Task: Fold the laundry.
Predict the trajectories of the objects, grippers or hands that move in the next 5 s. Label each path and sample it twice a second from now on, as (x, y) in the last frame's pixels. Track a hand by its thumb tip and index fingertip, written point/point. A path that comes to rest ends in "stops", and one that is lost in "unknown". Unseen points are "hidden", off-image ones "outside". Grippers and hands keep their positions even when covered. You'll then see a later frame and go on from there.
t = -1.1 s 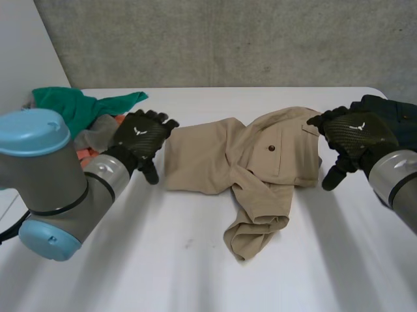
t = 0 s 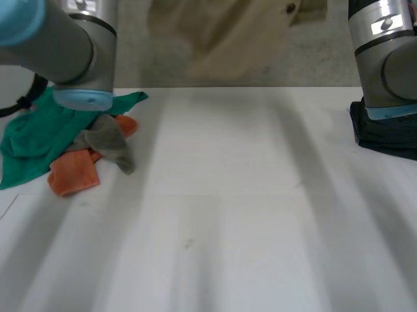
khaki shorts: (233, 26) (231, 112) (230, 197) (229, 183) (228, 154) (227, 139) (227, 212) (227, 235) (224, 229) (220, 221) (218, 216)
left robot hand: outside outside (124, 198)/(146, 138) (130, 153)/(144, 120) (140, 134)/(148, 121) (154, 172)/(163, 156) (154, 285)/(164, 279) (146, 229)/(162, 203) (139, 228)/(158, 185) (132, 252)/(154, 197) (128, 267)/(152, 204)
right robot hand: outside outside (323, 189)/(285, 133) (298, 135)/(277, 103) (282, 111)/(273, 96) (289, 151)/(278, 134) (330, 241)/(306, 223) (323, 247)/(304, 233) (311, 226)/(296, 214) (301, 205)/(289, 194) (295, 192)/(285, 181)

